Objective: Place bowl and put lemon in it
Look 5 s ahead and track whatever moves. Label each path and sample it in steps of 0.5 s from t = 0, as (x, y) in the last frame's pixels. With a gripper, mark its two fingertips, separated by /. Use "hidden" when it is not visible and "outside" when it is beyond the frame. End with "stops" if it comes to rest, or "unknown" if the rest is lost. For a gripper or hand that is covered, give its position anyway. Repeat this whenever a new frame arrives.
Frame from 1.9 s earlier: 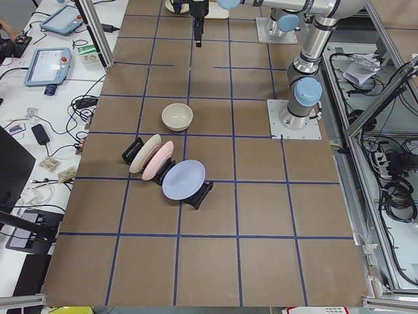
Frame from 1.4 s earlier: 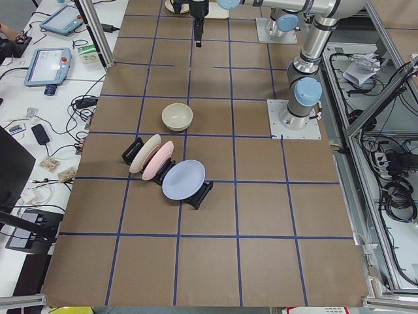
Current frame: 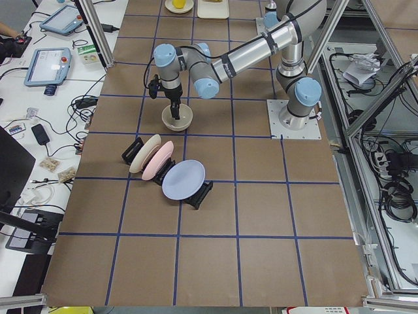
cream bowl: (177, 116) (177, 116) (177, 116) (177, 111) (177, 105) (179, 85) (181, 66) (183, 58) (185, 59) stops
robot's left gripper: (178, 118)/(179, 104) (176, 131)/(179, 117) (176, 136)/(179, 124) (177, 130)/(177, 129) (175, 119)/(175, 119) (177, 90)/(177, 90) (183, 70)/(183, 70) (188, 66)/(188, 66) (187, 68)/(186, 63) (183, 60)/(183, 46) (188, 53)/(191, 39)
robot's right gripper: outside outside outside (176, 4)/outside (177, 7)/(178, 0) (178, 1)/outside outside outside outside (177, 11)/(177, 5) (175, 29)/(177, 23)

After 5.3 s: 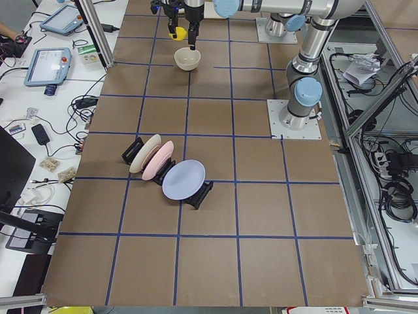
yellow lemon: (178, 33) (184, 48) (187, 54) (188, 57) stops
robot's right gripper: (176, 42)/(178, 35) (182, 55)/(183, 48) (185, 61)/(186, 54) (186, 62)/(187, 55) (184, 57)/(185, 48) (180, 26)/(184, 17) outside outside stops

